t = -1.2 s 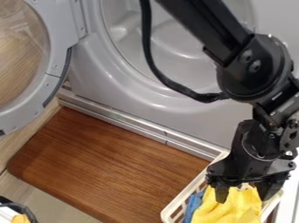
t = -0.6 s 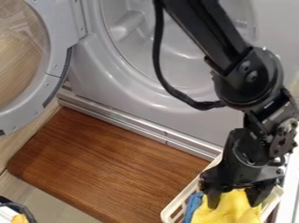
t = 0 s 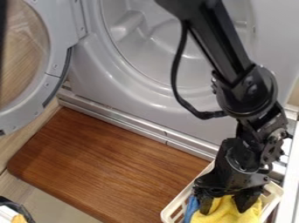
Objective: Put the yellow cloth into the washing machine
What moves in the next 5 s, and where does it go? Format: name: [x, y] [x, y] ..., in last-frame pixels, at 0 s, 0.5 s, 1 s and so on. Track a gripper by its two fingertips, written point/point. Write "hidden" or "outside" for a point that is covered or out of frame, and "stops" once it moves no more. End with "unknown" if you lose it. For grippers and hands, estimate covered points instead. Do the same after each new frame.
yellow cloth: [227, 213] [228, 215] [230, 213] [223, 202] [211, 186] [202, 157] [196, 121] [190, 90] [186, 81] [181, 73] [179, 73]
black robot gripper: [204, 214]/[242, 212] [218, 215]/[244, 214] [227, 213]/[240, 213] [219, 198]/[228, 197] [201, 174]/[210, 173] [190, 145]/[200, 142] [185, 111]/[194, 108] [180, 82]/[188, 79] [176, 76]/[184, 72] [173, 69]/[181, 66] [169, 72]/[183, 65]

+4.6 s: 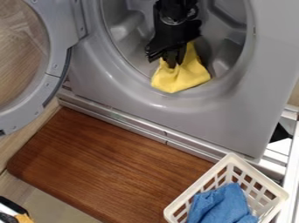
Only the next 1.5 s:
yellow cloth: [180, 71] [179, 73] [178, 75] [177, 77]
black robot gripper: [172, 68]/[180, 64] [168, 73]/[184, 65] [163, 79]/[188, 67] [160, 84]/[191, 68]

